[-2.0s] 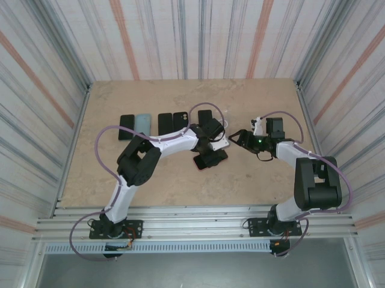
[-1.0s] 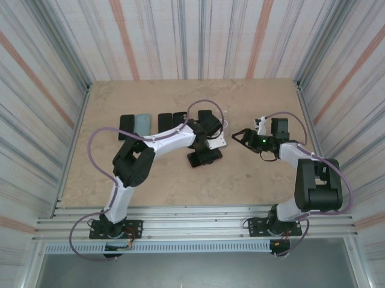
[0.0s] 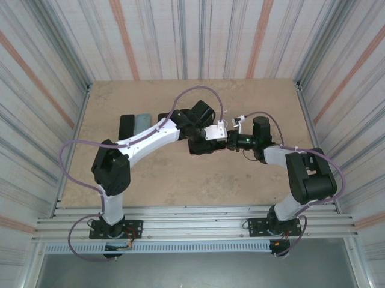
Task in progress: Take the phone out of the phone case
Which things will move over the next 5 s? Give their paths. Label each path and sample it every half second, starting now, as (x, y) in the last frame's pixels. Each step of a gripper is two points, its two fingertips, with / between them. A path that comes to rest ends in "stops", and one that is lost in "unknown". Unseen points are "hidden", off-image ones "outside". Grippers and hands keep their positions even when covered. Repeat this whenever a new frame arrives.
black smartphone: (208, 145) (212, 134) (216, 123) (220, 113) (218, 114) (217, 114) (216, 113) (211, 108) (209, 105) stops
pink phone case: (208, 145) (212, 135) (216, 124) (220, 113) (218, 115) (217, 115) (216, 114) (211, 109) (209, 106) stops
robot's left gripper: (208, 136)/(211, 151) (207, 132)/(211, 150) (187, 115)/(203, 126) (188, 126)/(200, 118) (203, 117)/(206, 108) (206, 111)/(207, 108) (206, 107)/(206, 105) (200, 102)/(201, 100) (199, 99)/(199, 97) stops
robot's right gripper: (214, 139)/(215, 140) (213, 137)/(213, 138) (222, 126)/(222, 127) (228, 112)/(228, 113) (225, 113)/(225, 114) (225, 115)/(225, 116) (224, 115)/(224, 117) (224, 114)/(224, 119) (220, 119)/(221, 121) (218, 120)/(218, 122) (218, 117)/(218, 118)

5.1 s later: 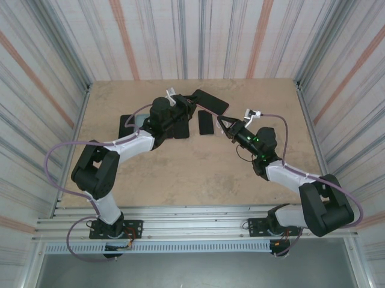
black smartphone: (210, 103) (213, 100) (208, 99) (203, 103) (201, 110) (199, 116) (197, 118) (196, 119) stops
pink phone case: (210, 103) (213, 100) (208, 99) (203, 104) (201, 110) (199, 116) (197, 118) (196, 119) stops
robot's left gripper: (200, 97)/(200, 96) (200, 95)/(200, 94) (201, 91)/(201, 89) (199, 84)/(200, 84) (200, 101)/(200, 102) (198, 104)/(198, 105) (198, 105)/(197, 106) (197, 106)/(197, 108) stops
robot's right gripper: (219, 117)/(219, 118) (218, 115)/(219, 115) (223, 120)/(224, 121) (221, 126)/(225, 122) (210, 133)/(210, 129) (208, 136)/(209, 134) (207, 138)/(207, 136) (205, 138)/(205, 136) (203, 143)/(203, 140) stops

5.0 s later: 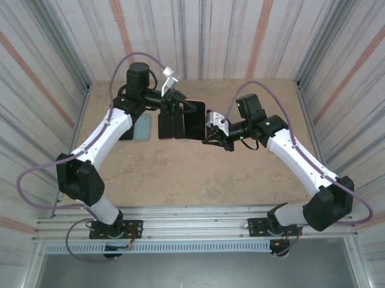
black smartphone: (195, 120) (195, 121) (196, 122) (197, 116) (199, 107) (200, 102) (200, 103) (201, 105) (204, 104) stops
pink phone case: (195, 120) (195, 121) (196, 122) (197, 116) (199, 107) (200, 102) (200, 104) (201, 106) (204, 104) stops
robot's left gripper: (196, 108)/(196, 109) (196, 109)/(196, 110) (198, 109)/(197, 110) (200, 106)/(200, 107) (197, 94)/(197, 93) (196, 88)/(197, 87) (196, 89)/(197, 88) (194, 99)/(197, 90) (191, 112)/(195, 103) (199, 121)/(201, 112) (202, 118)/(204, 110)
robot's right gripper: (203, 143)/(203, 140) (203, 141)/(203, 139) (202, 138)/(202, 133) (202, 135)/(205, 129) (204, 125)/(207, 124) (204, 114)/(205, 116) (204, 112)/(204, 112) (204, 115)/(204, 116) (208, 112)/(208, 113) (207, 109)/(207, 110) (205, 109)/(205, 110)

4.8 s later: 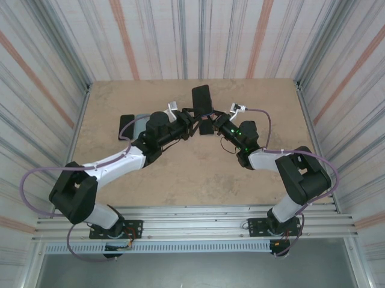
black smartphone: (202, 101) (202, 101) (202, 101) (202, 99) (209, 102) (221, 108) (233, 115) (242, 119) (245, 121) stops
pink phone case: (202, 103) (202, 103) (202, 103) (202, 102) (213, 104) (235, 107) (257, 109) (266, 113) (266, 116) (264, 118) (262, 119)
robot's left gripper: (201, 119)/(203, 110) (201, 116)/(202, 108) (198, 112)/(199, 106) (200, 107)/(200, 105) (207, 107)/(207, 106) (213, 106)/(213, 105) (232, 119)/(233, 118) (242, 125)/(242, 124) (244, 127)/(244, 126) (242, 128)/(245, 124) (239, 133)/(247, 127)
robot's right gripper: (205, 110)/(206, 110) (204, 109)/(204, 110) (203, 109)/(204, 109) (203, 109)/(204, 109) (212, 111)/(213, 112) (238, 112)/(239, 112) (265, 117)/(266, 117) (267, 120)/(268, 121) (267, 122)/(268, 123) (266, 125)/(266, 126) (264, 127)/(265, 127)

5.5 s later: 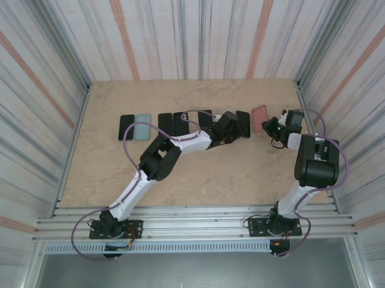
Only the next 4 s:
robot's left gripper: (237, 134)/(246, 128) (235, 135)/(246, 129) (236, 129)/(248, 124) (228, 119)/(240, 114) (217, 114)/(230, 110) (188, 109)/(206, 113) (137, 132)/(156, 133) (125, 138)/(144, 139) (125, 134)/(143, 137)
robot's right gripper: (262, 123)/(263, 124) (261, 128)/(262, 129) (261, 125)/(265, 129) (263, 122)/(269, 129) (263, 125)/(271, 132) (245, 117)/(260, 120) (251, 131)/(269, 133) (250, 131)/(269, 130) (253, 133)/(271, 133)

